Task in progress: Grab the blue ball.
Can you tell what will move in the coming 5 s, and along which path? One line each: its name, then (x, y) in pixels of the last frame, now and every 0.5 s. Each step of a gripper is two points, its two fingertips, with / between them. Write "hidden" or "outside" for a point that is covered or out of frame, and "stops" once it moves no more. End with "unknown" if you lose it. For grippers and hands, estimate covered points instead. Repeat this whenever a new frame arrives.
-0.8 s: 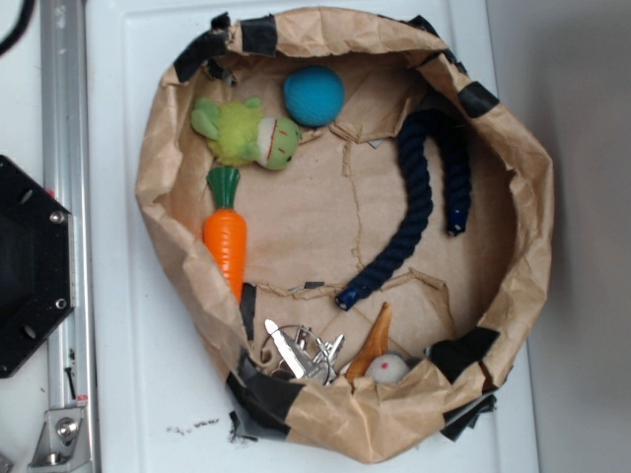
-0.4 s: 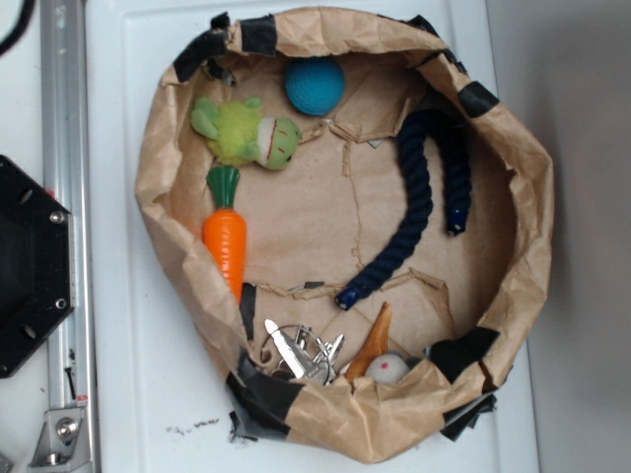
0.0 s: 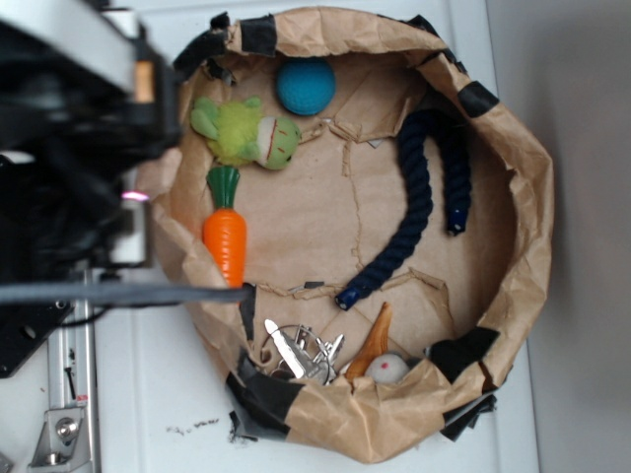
gripper: (84, 148)/(153, 148) (203, 148)/(274, 149) (270, 140)/(342, 145) (261, 119)/(329, 133) (251, 99)/(315, 120) (274, 84)/(339, 105) (284, 80)/(349, 103) (291, 80)/(355, 105) (298, 79)/(360, 106) (304, 77)/(367, 103) (307, 70)/(368, 95)

